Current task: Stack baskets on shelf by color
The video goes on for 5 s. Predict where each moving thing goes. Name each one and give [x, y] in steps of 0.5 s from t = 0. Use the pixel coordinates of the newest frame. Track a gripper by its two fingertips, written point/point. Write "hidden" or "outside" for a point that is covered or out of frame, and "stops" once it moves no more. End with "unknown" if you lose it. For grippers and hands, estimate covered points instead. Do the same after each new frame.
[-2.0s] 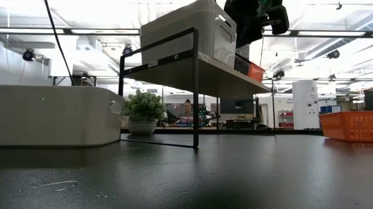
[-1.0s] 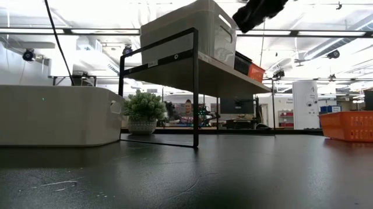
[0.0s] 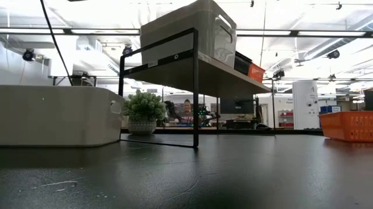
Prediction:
white plastic bin: [51, 116] [51, 116] [51, 116] [49, 114] [40, 98] hidden hidden [192, 3] [184, 9] [180, 16] [180, 19]
left gripper: outside [67, 24]/[82, 23] [44, 80]/[57, 85] [30, 99]/[38, 96] [24, 73]/[31, 71] outside outside outside outside outside outside
right gripper: outside [307, 19]/[302, 14] [329, 24]/[324, 20] [328, 23]/[324, 19] [327, 23]/[323, 19] [325, 21]/[321, 17] [323, 18]/[319, 15] stops

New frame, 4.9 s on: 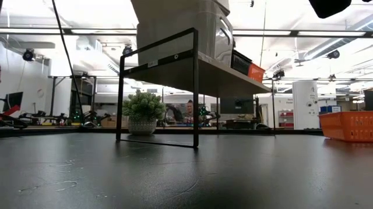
white plastic bin: [180, 19] [180, 19] [181, 23] [184, 31] stops
right gripper: [322, 18]/[318, 15] [322, 18]/[318, 15] [322, 18]/[318, 15] [319, 19]/[315, 15] [301, 23]/[297, 19] [283, 27]/[279, 23] [269, 32]/[266, 26] [272, 39]/[267, 30] [292, 59]/[283, 38] [288, 20]/[270, 10] [261, 15]/[256, 12]

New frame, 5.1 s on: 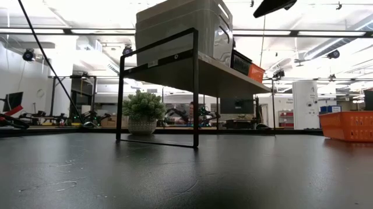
orange slotted basket: [353, 126] [353, 126] [353, 126] [353, 126] [353, 126] [353, 126] [353, 126] [353, 118] [352, 105] [351, 92] [342, 27]
right gripper: [255, 17]/[254, 14] [249, 16]/[248, 13] [243, 15]/[241, 12] [278, 34]/[279, 31] [342, 66]/[346, 63] [366, 88]/[372, 86] [365, 104]/[370, 104] [363, 100]/[366, 99] [360, 82]/[359, 79] [357, 64]/[353, 59] outside

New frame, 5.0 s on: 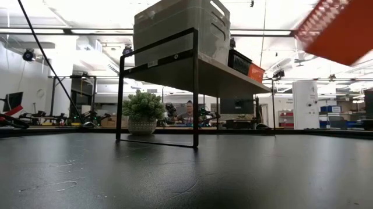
orange slotted basket: [342, 27] [270, 1] [242, 17] [243, 41] [243, 64] [245, 65] [246, 67] [247, 70] stops
right gripper: outside outside [248, 9]/[247, 6] [249, 34]/[247, 31] [251, 59]/[248, 57] [253, 61]/[250, 59] [257, 60]/[253, 58] [261, 57]/[255, 57] [266, 57]/[260, 57] [269, 59]/[266, 58] [266, 60]/[264, 60]

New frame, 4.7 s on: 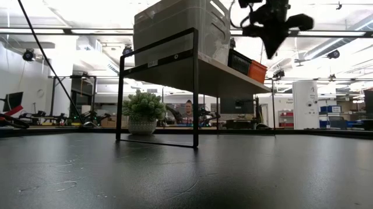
right gripper: [270, 59]/[269, 59] [263, 61]/[261, 60] [257, 62]/[255, 61] [262, 58]/[260, 58] [275, 49]/[272, 46] [288, 39]/[284, 35] [295, 33]/[291, 28] [294, 33]/[289, 28] [297, 34]/[290, 30] [301, 36]/[291, 33] [304, 37]/[291, 34]

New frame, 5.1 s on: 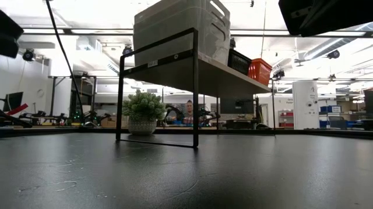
black slotted basket: hidden hidden [70, 99] [124, 99] [129, 123] [129, 123] [129, 123] [204, 63] [279, 3] hidden [226, 1]
left gripper: outside outside [7, 98]/[17, 93] [79, 94]/[87, 91] [80, 83]/[108, 81] outside outside outside outside outside outside
right gripper: [304, 37]/[291, 34] [304, 37]/[291, 34] [304, 37]/[291, 34] [296, 35]/[291, 31] [282, 19]/[278, 15] [243, 64]/[226, 55] [204, 108]/[175, 96] outside outside outside outside

